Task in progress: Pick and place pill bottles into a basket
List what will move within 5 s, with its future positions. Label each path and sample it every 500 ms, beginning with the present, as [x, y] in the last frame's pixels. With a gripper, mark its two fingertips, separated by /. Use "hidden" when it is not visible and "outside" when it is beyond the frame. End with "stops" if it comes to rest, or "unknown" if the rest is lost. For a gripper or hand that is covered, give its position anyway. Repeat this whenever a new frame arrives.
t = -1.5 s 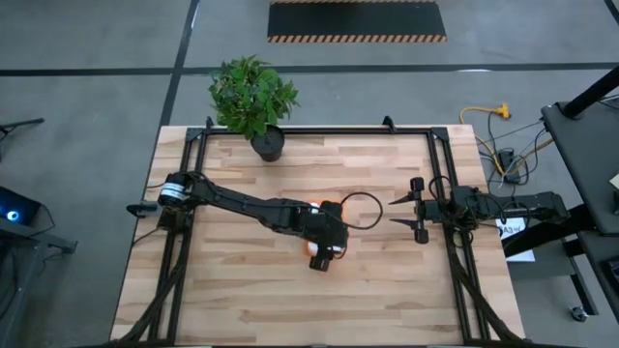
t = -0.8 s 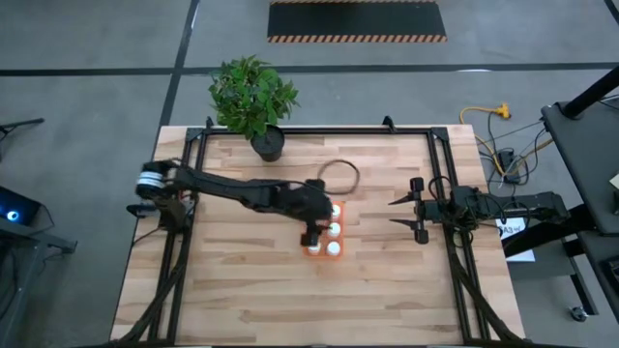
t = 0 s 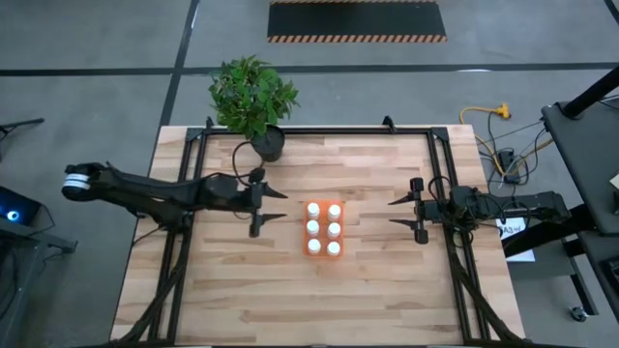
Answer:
robot's left gripper: [286, 195]/[286, 210] [268, 184]/[269, 200] [258, 183]/[259, 199] [236, 179]/[237, 196] [235, 186]/[236, 201] [242, 193]/[243, 208] stops

